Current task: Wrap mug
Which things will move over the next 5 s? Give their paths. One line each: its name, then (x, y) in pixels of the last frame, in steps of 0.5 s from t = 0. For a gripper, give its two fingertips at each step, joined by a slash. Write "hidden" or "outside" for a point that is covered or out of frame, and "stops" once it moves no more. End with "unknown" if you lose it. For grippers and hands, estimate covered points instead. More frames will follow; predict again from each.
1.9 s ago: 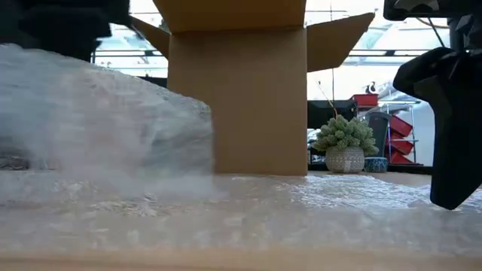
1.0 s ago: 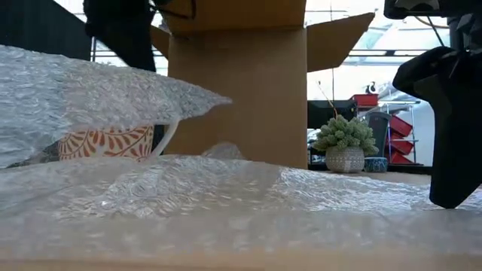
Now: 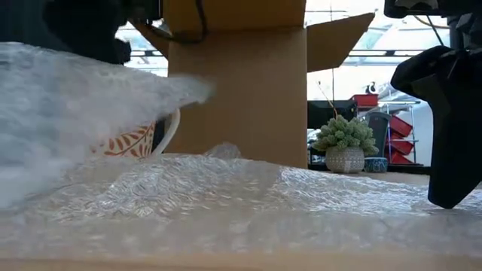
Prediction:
orange patterned mug: (111, 129) (116, 129) (116, 129) (125, 129) (137, 129) (145, 129) (149, 129) (152, 131) stops
clear bubble wrap sheet: (203, 178) (200, 181) (200, 181) (201, 181) (206, 173) (165, 123) (133, 108) (127, 119) (122, 131) stops
left gripper: (113, 87)/(136, 84) (119, 89)/(131, 87) (122, 90)/(134, 89) (131, 92)/(143, 90) (141, 91)/(153, 89) (147, 90)/(159, 89) (150, 90)/(162, 89) (152, 90)/(164, 89) (152, 90)/(164, 89) (139, 56)/(151, 54) (116, 42)/(130, 39)
right gripper: (448, 209)/(433, 202) (441, 132)/(428, 128) (459, 117)/(446, 113) outside (435, 159)/(426, 153) outside outside (128, 19)/(136, 15) (117, 45)/(124, 41) (117, 45)/(124, 41) (121, 51)/(128, 48)

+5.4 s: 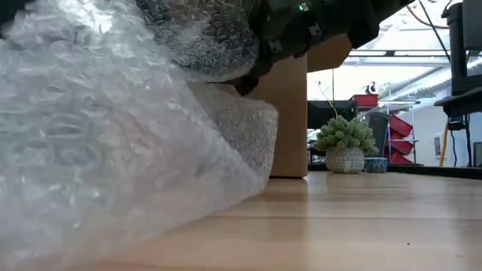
clear bubble wrap sheet: (122, 131) (120, 126) (113, 119) (119, 117) (114, 113) (110, 108) (105, 104) stops
left gripper: (98, 30)/(113, 26) (75, 30)/(102, 23) (64, 41)/(94, 30) (90, 49)/(117, 38) (89, 50)/(115, 39) (88, 51)/(114, 40) (87, 53)/(113, 41) (62, 64)/(89, 49) (53, 64)/(84, 49) (58, 63)/(90, 48) (82, 58)/(106, 46)
right gripper: (124, 56)/(132, 53) (128, 49)/(136, 45) (117, 45)/(124, 41) (143, 34)/(151, 30) (144, 49)/(152, 45) (146, 64)/(154, 60) (147, 79)/(156, 75) stops

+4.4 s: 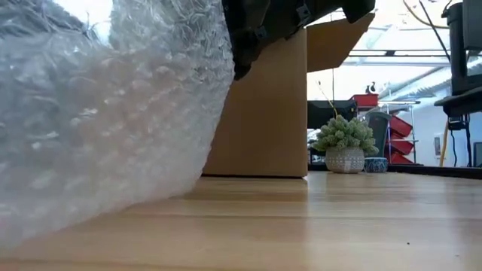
orange patterned mug: (145, 131) (145, 131) (145, 131) (145, 131) (146, 131) (150, 131) (152, 132) (152, 132) (157, 132) (163, 132) (164, 132)
clear bubble wrap sheet: (107, 107) (107, 105) (106, 104) (105, 101) (107, 99) (111, 99) (115, 100) (117, 104) (124, 113) (124, 105) (122, 100)
left gripper: (53, 64)/(87, 49) (77, 59)/(103, 46) (91, 56)/(109, 47) (94, 54)/(108, 48) (80, 68)/(95, 59) (56, 93)/(76, 78) (39, 112)/(63, 92) (46, 110)/(74, 83) (41, 162)/(98, 102) (60, 156)/(88, 120) (67, 148)/(81, 134)
right gripper: (147, 81)/(156, 78) (147, 81)/(156, 78) (146, 82)/(156, 78) (151, 69)/(164, 63) (157, 66)/(171, 60) (162, 76)/(174, 72) (166, 84)/(177, 81) (166, 85)/(177, 82) (169, 87)/(180, 84) (179, 87)/(190, 84) (187, 72)/(200, 68)

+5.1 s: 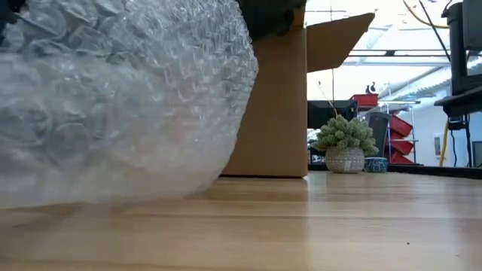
orange patterned mug: (164, 132) (164, 132) (164, 133) (163, 133) (162, 133) (161, 133) (159, 133) (160, 133) (162, 133) (160, 133) (154, 133)
clear bubble wrap sheet: (122, 99) (122, 105) (114, 93) (113, 93) (117, 95) (139, 103) (156, 111) (153, 114) stops
left gripper: (68, 147)/(79, 137) (68, 154)/(81, 147) (85, 155)/(95, 145) (89, 157)/(100, 147) (97, 144)/(110, 134) (132, 78)/(145, 70) (159, 37)/(172, 30) (155, 80)/(166, 76) (157, 83)/(167, 79) stops
right gripper: (188, 68)/(202, 64) (240, 98)/(230, 87) (165, 73)/(176, 73) (162, 94)/(173, 96) (162, 94)/(173, 96) (161, 95)/(173, 97) (161, 95)/(172, 97) (174, 88)/(183, 88) (226, 61)/(224, 51) (208, 87)/(202, 72) (201, 99)/(193, 85)

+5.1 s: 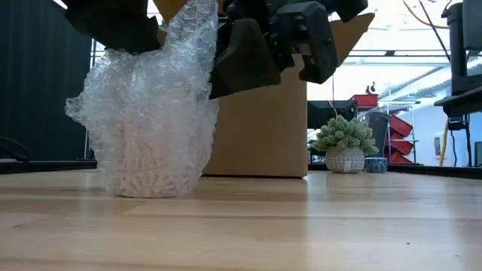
orange patterned mug: (153, 133) (151, 131) (161, 129) (187, 129) (258, 131) (264, 131) (268, 132) (268, 132) (266, 132) (272, 136) (277, 139)
clear bubble wrap sheet: (151, 114) (152, 110) (164, 108) (188, 105) (240, 98) (225, 105) (259, 108) (274, 108) (274, 107) (276, 124) (281, 135)
left gripper: (154, 84)/(165, 81) (154, 79)/(165, 75) (171, 77)/(183, 72) (185, 75)/(197, 69) outside (108, 124)/(139, 91) (214, 107)/(231, 91) (264, 73)/(275, 65) (268, 70)/(280, 63) (252, 123)/(263, 111) (249, 147)/(256, 135)
right gripper: (200, 101)/(191, 87) (193, 101)/(187, 90) (208, 105)/(201, 95) (236, 105)/(230, 95) (303, 93)/(295, 84) (303, 92)/(295, 83) (304, 91)/(296, 82) (307, 89)/(299, 80) (310, 88)/(302, 79) (298, 79)/(292, 72) (305, 68)/(300, 63)

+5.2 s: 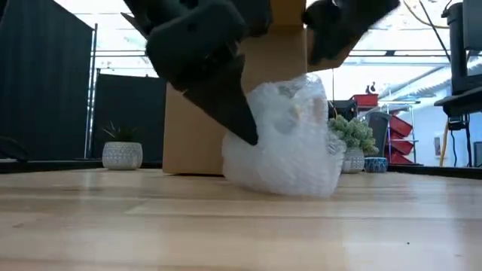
orange patterned mug: (279, 139) (277, 136) (276, 134) (278, 132) (271, 131) (277, 132) (279, 132) (280, 132) (280, 131) (283, 126) hidden
clear bubble wrap sheet: (283, 135) (287, 123) (290, 111) (296, 105) (289, 113) (285, 118) (284, 120) (282, 122) (284, 123) (292, 119) hidden
left gripper: (254, 145)/(258, 134) (262, 124)/(259, 118) (270, 103)/(259, 103) (282, 89)/(263, 93) (287, 84)/(261, 92) (285, 94)/(270, 97) (284, 97)/(273, 99) (283, 98)/(273, 99) (285, 96)/(274, 98) (290, 89)/(279, 90) outside
right gripper: (316, 65)/(310, 60) (326, 107)/(314, 105) (337, 149)/(318, 149) (355, 176)/(330, 180) (331, 171)/(318, 168) (396, 135)/(365, 151) (373, 116)/(352, 121) (330, 111)/(324, 99) (323, 133)/(319, 120) (321, 139)/(316, 125) outside

